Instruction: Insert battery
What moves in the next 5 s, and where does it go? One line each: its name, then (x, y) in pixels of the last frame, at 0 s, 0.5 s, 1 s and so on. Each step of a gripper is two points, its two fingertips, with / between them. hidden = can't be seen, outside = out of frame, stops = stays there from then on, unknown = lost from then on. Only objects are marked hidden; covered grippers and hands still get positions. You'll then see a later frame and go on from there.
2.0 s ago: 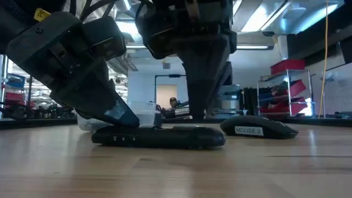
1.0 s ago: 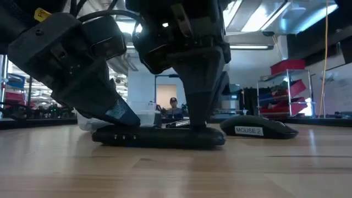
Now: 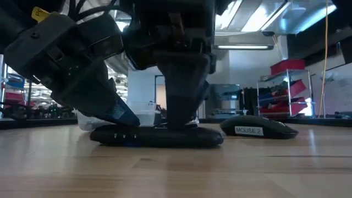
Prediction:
right gripper: (176, 129)/(180, 125) (176, 130)/(180, 126) (177, 130)/(180, 126) (176, 131)/(178, 127) (173, 132)/(174, 128) (172, 119)/(174, 116) (184, 114)/(186, 112) (192, 120)/(194, 118) (195, 118)/(194, 116) (196, 118)/(194, 116) (193, 121)/(191, 118)

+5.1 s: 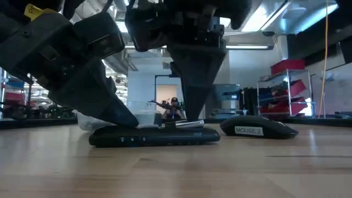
black remote control: (155, 136) (155, 136) (154, 136) (154, 136) (153, 136) (153, 136) (153, 136) (152, 136) (150, 135) (148, 135) (147, 136)
silver and black battery: (184, 124) (181, 125) (181, 125) (181, 125) (181, 125) (180, 125) (177, 117) (176, 102) (187, 91) (204, 89) hidden
left gripper: (136, 126)/(134, 124) (136, 126)/(134, 124) (135, 126)/(133, 124) (134, 126)/(132, 124) (136, 126)/(133, 124) (136, 126)/(133, 124) (135, 126)/(133, 124) (132, 125)/(135, 123) (129, 124)/(134, 121) (119, 125)/(126, 122) (99, 130)/(111, 126)
right gripper: (192, 121)/(190, 119) (190, 121)/(188, 119) (180, 125)/(180, 122) (170, 129)/(171, 126) (167, 106)/(168, 103) (191, 132)/(187, 125) (184, 129)/(183, 122) (182, 113)/(182, 107) (193, 102)/(192, 97) (212, 101)/(210, 95) outside

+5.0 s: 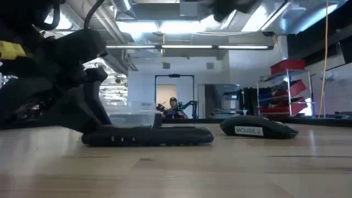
silver and black battery: hidden (138, 46) (146, 76) (145, 74) (145, 74) (146, 72) (145, 72) (144, 72) (144, 76) (149, 93) (155, 110)
left gripper: (99, 130)/(111, 126) (103, 123)/(112, 118) (101, 86)/(118, 83) (115, 77)/(133, 75) (133, 83)/(143, 78) (138, 86)/(143, 79) (141, 79)/(148, 72) (142, 78)/(148, 72) (144, 82)/(146, 76) (145, 97)/(150, 92) (147, 113)/(153, 108)
right gripper: outside (143, 64)/(140, 54) (146, 90)/(147, 81) (145, 89)/(147, 80) (146, 90)/(148, 80) (146, 88)/(148, 78) (146, 90)/(148, 79) (146, 90)/(148, 79) (151, 93)/(154, 81) (171, 103)/(172, 94) (192, 113)/(189, 106)

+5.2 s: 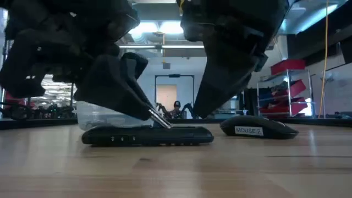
silver and black battery: (157, 117) (159, 120) (162, 120) (164, 121) (166, 122) (166, 124) (166, 126) (167, 126) (168, 127) stops
left gripper: (147, 119)/(155, 114) (152, 123)/(159, 118) (154, 123)/(161, 118) (156, 124)/(163, 119) (156, 126)/(163, 122) (150, 123)/(160, 120) (141, 113)/(154, 113) (148, 119)/(157, 117) (154, 124)/(159, 121) (156, 125)/(160, 121) (157, 128)/(162, 124)
right gripper: (200, 117)/(196, 111) (219, 126)/(224, 121) (215, 129)/(228, 125) (212, 137)/(220, 129) (210, 142)/(213, 132) (209, 142)/(210, 133) (207, 142)/(208, 133) (206, 142)/(208, 133) (206, 142)/(207, 133) (206, 142)/(207, 133) (182, 117)/(191, 114)

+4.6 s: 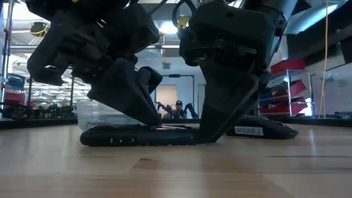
clear plastic container: (116, 116) (116, 116) (116, 116) (116, 116) (117, 116) (118, 116) (122, 115) (129, 114) (136, 114) (137, 114) (139, 114)
left gripper: (157, 125)/(161, 122) (157, 128)/(162, 125) (134, 109)/(138, 106) (111, 96)/(114, 94) (92, 103)/(95, 101) (73, 110)/(76, 108) (78, 112)/(81, 109) (83, 111)/(86, 109) (89, 111)/(91, 108) (90, 111)/(92, 108) (85, 102)/(87, 100)
right gripper: (206, 142)/(207, 133) (179, 114)/(189, 112) (164, 122)/(171, 119) (150, 128)/(153, 125) (134, 125)/(138, 123) (118, 122)/(123, 121) (117, 122)/(123, 121) (120, 121)/(125, 120) (122, 120)/(127, 119) (123, 121)/(128, 120) (121, 96)/(125, 95)

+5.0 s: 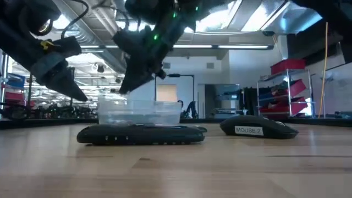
left gripper: (85, 101)/(87, 100) (83, 85)/(85, 83) outside outside outside outside (133, 6)/(137, 3) outside (82, 36)/(85, 33) (79, 50)/(82, 47) (78, 51)/(81, 48)
right gripper: (120, 93)/(124, 92) (126, 50)/(130, 49) (134, 4)/(138, 3) outside outside outside (151, 26)/(155, 24) (164, 86)/(169, 84) (168, 128)/(173, 126) (161, 128)/(166, 126) (166, 108)/(170, 106)

